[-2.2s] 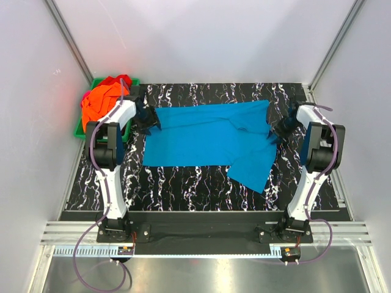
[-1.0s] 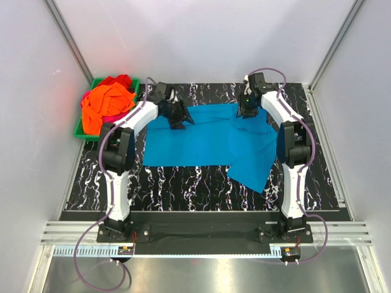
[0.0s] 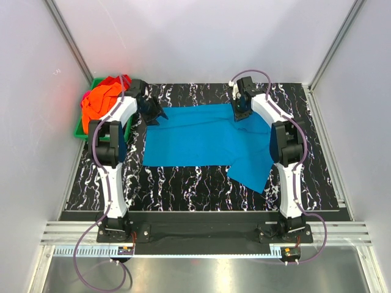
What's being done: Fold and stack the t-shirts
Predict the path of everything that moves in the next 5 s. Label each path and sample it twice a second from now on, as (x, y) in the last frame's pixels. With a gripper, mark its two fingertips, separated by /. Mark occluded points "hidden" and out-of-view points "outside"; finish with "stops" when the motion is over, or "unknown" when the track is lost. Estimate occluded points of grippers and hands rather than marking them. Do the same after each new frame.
robot's right gripper: (235, 121)/(237, 120) (235, 124)/(237, 124) (234, 125)/(237, 124) (235, 126)/(236, 125) (235, 127)/(238, 126) (235, 128)/(237, 127) (235, 126)/(236, 126) (233, 130)/(233, 130) (231, 133)/(236, 133) (263, 126)/(267, 128) (263, 131)/(266, 133)

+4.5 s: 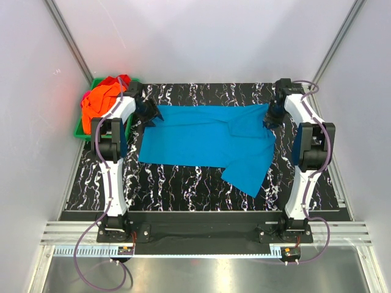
robot's right gripper: (263, 126)/(267, 128) (263, 132)/(266, 134) (263, 138)/(264, 138) (263, 137)/(265, 138) (262, 136)/(265, 138) (264, 135)/(264, 135) (264, 134)/(264, 134) (267, 134)/(267, 134) (263, 130)/(265, 131) (262, 134)/(264, 135) (263, 134)/(266, 135)

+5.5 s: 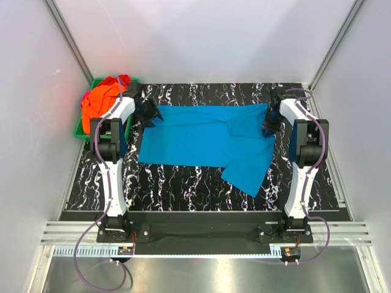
robot's left gripper: (154, 126)/(162, 120) (154, 126)/(162, 120) (154, 126)/(162, 120) (154, 126)/(162, 120) (153, 127)/(162, 121) (152, 127)/(162, 121) (151, 128)/(161, 122) (156, 123)/(165, 116) (158, 115)/(166, 107) stops
robot's right gripper: (263, 135)/(265, 136) (264, 135)/(264, 135) (265, 130)/(265, 130) (267, 124)/(267, 124) (270, 123)/(270, 123) (268, 140)/(268, 140) (266, 141)/(272, 144) (260, 109)/(267, 114) (259, 106)/(265, 110) (268, 108)/(268, 108) (268, 103)/(270, 106)

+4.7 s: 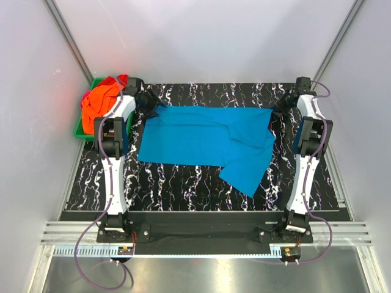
robot's left gripper: (158, 115)/(165, 107) (156, 114)/(165, 105) (142, 136)/(153, 129) (138, 154)/(149, 145) (139, 153)/(149, 144) (138, 152)/(148, 143) (135, 154)/(144, 145) (138, 166)/(146, 158) (138, 163)/(144, 156) (140, 163)/(142, 161) (140, 150)/(140, 150)
robot's right gripper: (270, 108)/(270, 108) (273, 102)/(275, 105) (261, 140)/(265, 144) (255, 179)/(260, 186) (253, 192)/(257, 202) (253, 191)/(255, 197) (263, 177)/(263, 177) (267, 181)/(267, 181) (269, 180)/(269, 180) (269, 179)/(269, 179) (276, 162)/(276, 162)

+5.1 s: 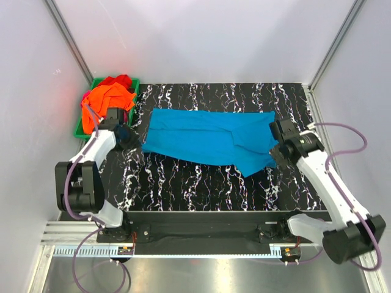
blue t-shirt: (215, 139) (215, 134) (215, 133) (214, 132) stops
robot's left gripper: (140, 145)/(140, 145) (145, 132)/(145, 132) (145, 128)/(145, 128) (145, 130)/(145, 130) (145, 129)/(145, 129) (146, 128)/(146, 128) (145, 123)/(148, 120) (147, 120)/(153, 114) (151, 145)/(159, 139) (149, 146)/(158, 139) (148, 143)/(156, 137)
robot's right gripper: (275, 158)/(275, 158) (279, 134)/(279, 134) (277, 127)/(277, 127) (276, 127)/(276, 127) (279, 127)/(279, 127) (275, 125)/(275, 125) (270, 115)/(270, 115) (274, 119)/(278, 124) (268, 147)/(274, 154) (270, 152)/(275, 158) (275, 151)/(279, 154)

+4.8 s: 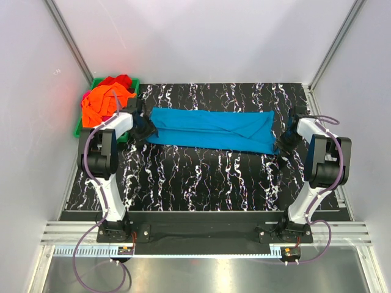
robot's left gripper: (148, 143)/(157, 137) (148, 142)/(154, 138) (148, 135)/(156, 130) (150, 138)/(158, 132) (150, 138)/(158, 132) (149, 137)/(158, 131) (149, 136)/(158, 130) (149, 134)/(158, 129) (150, 135)/(159, 130) (150, 135)/(159, 130) (151, 140)/(161, 135)
robot's right gripper: (274, 151)/(278, 155) (278, 151)/(281, 153) (254, 132)/(261, 136) (245, 133)/(251, 136) (246, 134)/(251, 136) (248, 136)/(250, 138) (249, 129)/(249, 129) (242, 116)/(245, 117) (241, 118)/(241, 118) (236, 111)/(236, 111) (243, 124)/(247, 126)

